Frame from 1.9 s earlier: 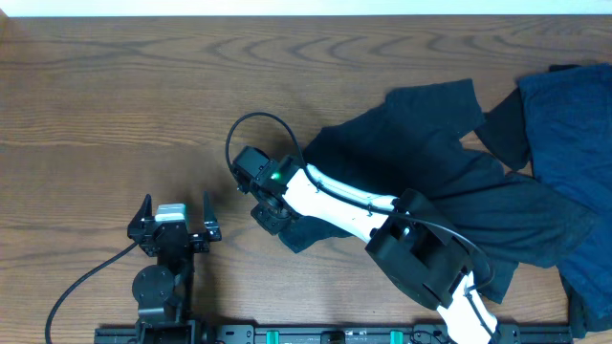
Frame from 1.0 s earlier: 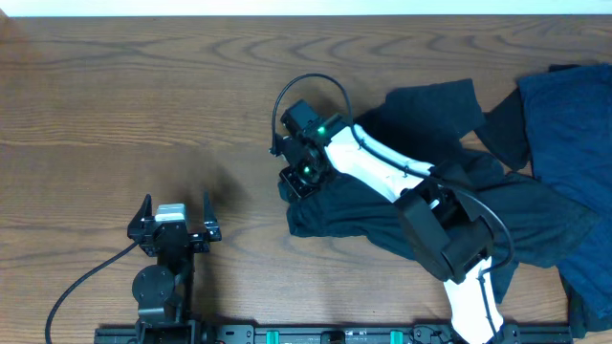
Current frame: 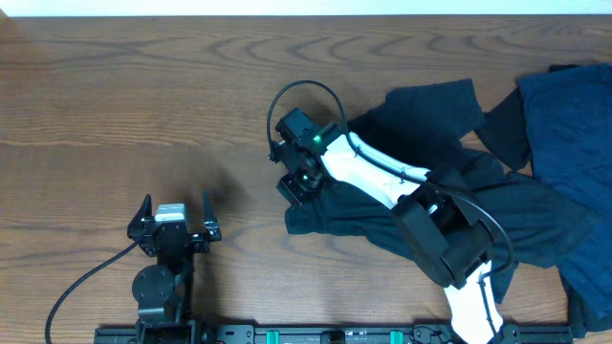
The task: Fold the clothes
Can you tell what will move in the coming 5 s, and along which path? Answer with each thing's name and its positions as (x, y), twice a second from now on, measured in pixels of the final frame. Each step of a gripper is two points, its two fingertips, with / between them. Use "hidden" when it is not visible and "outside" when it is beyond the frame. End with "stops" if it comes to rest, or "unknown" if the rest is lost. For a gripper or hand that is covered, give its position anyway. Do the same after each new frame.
dark teal t-shirt: (440, 192) (422, 197) (406, 201) (403, 202) (403, 202) (403, 202) (403, 202) (403, 202) (392, 196) (381, 190) (340, 177)
robot's left gripper: (151, 197)/(203, 192) (151, 197)/(203, 192) (151, 197)/(203, 192) (151, 197)/(203, 192) (151, 197)/(203, 192) (162, 191)/(214, 191) (187, 157)/(236, 165) (249, 115)/(271, 119) (295, 151)/(295, 151) (285, 149)/(285, 149) (214, 147)/(215, 147)
robot's right gripper: (293, 199)/(300, 195) (271, 217)/(271, 216) (253, 237)/(258, 232) (295, 191)/(313, 185) (373, 140)/(406, 146) (392, 134)/(425, 143) stops

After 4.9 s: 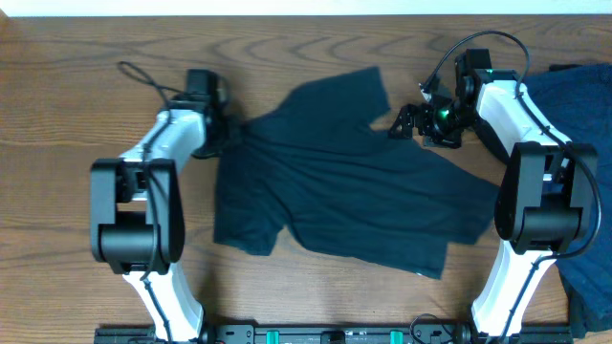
dark teal t-shirt: (342, 179) (330, 172) (330, 172) (330, 172) (328, 169) (325, 163) (324, 158) (324, 157) (324, 157) (327, 158) (336, 164)
robot's left gripper: (227, 145)/(228, 145) (208, 149)/(212, 147) (211, 159)/(219, 156) (223, 184)/(234, 180) (222, 182)/(235, 178) (223, 177)/(236, 173) (224, 167)/(237, 163) (224, 169)/(237, 165) (229, 154)/(238, 152) (235, 166)/(243, 164) (235, 174)/(243, 171)
robot's right gripper: (392, 134)/(425, 143) (392, 134)/(425, 143) (391, 128)/(424, 136) (419, 167)/(419, 167) (443, 166)/(443, 166) (441, 125)/(441, 125) (439, 102)/(440, 102) (460, 89)/(460, 89) (443, 175)/(443, 175) (426, 201)/(426, 201) (445, 244)/(445, 244)

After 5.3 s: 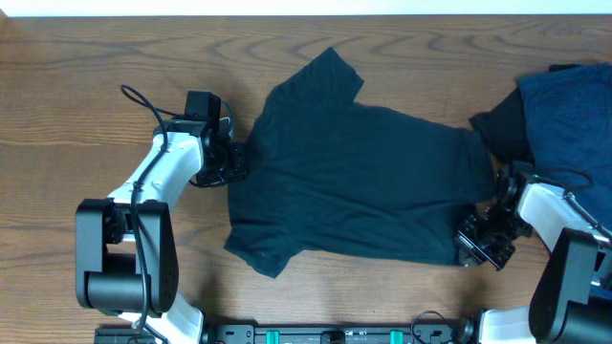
dark teal t-shirt: (348, 173) (349, 174) (349, 174) (351, 177) (351, 187) (351, 189) (351, 189) (346, 187) (338, 183) stops
robot's left gripper: (234, 177)/(243, 175) (230, 201)/(239, 198) (237, 242)/(245, 240) (250, 261)/(258, 258) (247, 286)/(255, 283) (251, 232)/(259, 230) (271, 157)/(275, 157) (255, 161)/(259, 160) (229, 158)/(233, 156) (223, 166)/(228, 164) (250, 224)/(256, 223)
robot's right gripper: (462, 263)/(462, 263) (465, 263)/(465, 263) (465, 263)/(465, 263) (472, 265)/(472, 265) (482, 269)/(482, 269) (483, 269)/(483, 269) (483, 269)/(483, 269) (483, 269)/(483, 269) (482, 268)/(482, 268) (492, 238)/(492, 238) (479, 240)/(479, 240)

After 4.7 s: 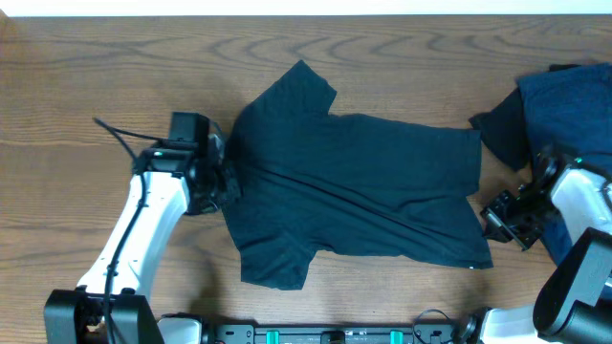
dark teal t-shirt: (339, 183) (339, 183) (340, 183) (341, 184) (341, 185) (341, 185) (349, 191) stops
robot's left gripper: (231, 196)/(236, 194) (249, 245)/(254, 244) (247, 266)/(253, 264) (247, 266)/(253, 265) (240, 294)/(246, 292) (244, 272)/(248, 270) (244, 271)/(249, 269) (244, 266)/(250, 265) (248, 202)/(253, 201) (269, 125)/(273, 125) (282, 112)/(282, 112)
robot's right gripper: (487, 236)/(487, 236) (479, 240)/(479, 240) (492, 250)/(493, 251) (496, 246)/(496, 246) (480, 220)/(480, 220) (471, 224)/(471, 224) (482, 246)/(482, 246) (489, 238)/(489, 238) (489, 187)/(493, 192) (463, 155)/(500, 182) (464, 155)/(501, 182)

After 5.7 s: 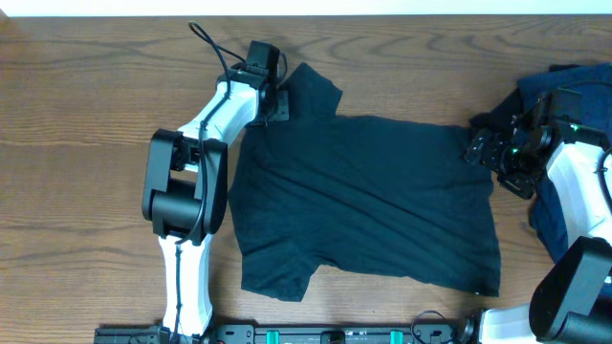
dark teal t-shirt: (351, 192) (313, 169) (312, 169) (312, 169) (312, 169) (312, 169) (312, 169) (317, 164) (322, 161) stops
robot's left gripper: (271, 114)/(272, 114) (232, 99)/(235, 98) (226, 98)/(239, 94) (201, 122)/(230, 113) (192, 133)/(239, 119) stops
robot's right gripper: (464, 155)/(501, 182) (464, 155)/(501, 182) (464, 155)/(501, 182) (465, 137)/(499, 166) (448, 125)/(448, 125) (432, 109)/(432, 109) (430, 120)/(430, 120) (429, 113)/(429, 113) (431, 97)/(434, 97) (445, 95)/(472, 100) (473, 155)/(491, 161)

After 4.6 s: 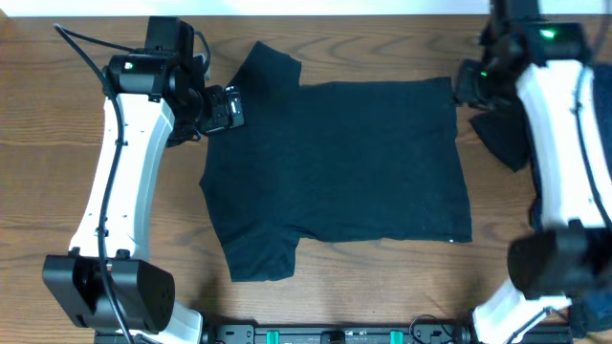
robot's right gripper: (457, 99)/(483, 105) (473, 170)/(490, 176) (451, 228)/(466, 235) (458, 218)/(475, 228) (465, 220)/(482, 232) (459, 231)/(475, 242) (459, 235)/(471, 244) (463, 236)/(467, 240) (463, 232)/(467, 235) stops

